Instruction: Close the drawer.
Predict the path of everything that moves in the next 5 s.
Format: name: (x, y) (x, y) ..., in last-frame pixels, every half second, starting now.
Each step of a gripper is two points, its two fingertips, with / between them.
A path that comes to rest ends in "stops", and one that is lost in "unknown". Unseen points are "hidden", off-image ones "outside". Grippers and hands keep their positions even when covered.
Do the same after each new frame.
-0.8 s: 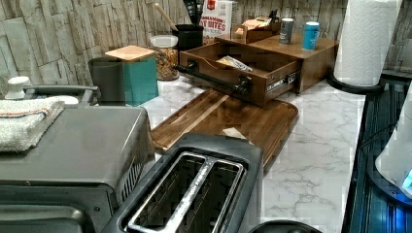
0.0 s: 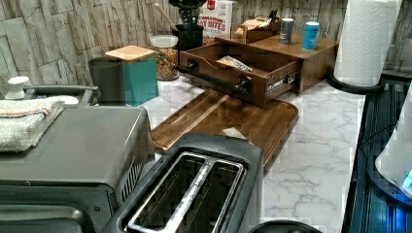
wooden drawer with black handle: (239, 70) (239, 70) (239, 70) (239, 70) (239, 70) (239, 70) (240, 69) (243, 68) (249, 65) (260, 61) (272, 56)
black robot gripper: (187, 28)/(191, 28) (182, 44)/(186, 45) (181, 66)/(185, 68) (181, 85)/(185, 87) (186, 87)/(190, 88) (191, 84)/(195, 85) (195, 83)/(199, 84) (201, 81)/(205, 83) (209, 79)/(213, 80) (223, 73)/(227, 74) (238, 65)/(242, 66)

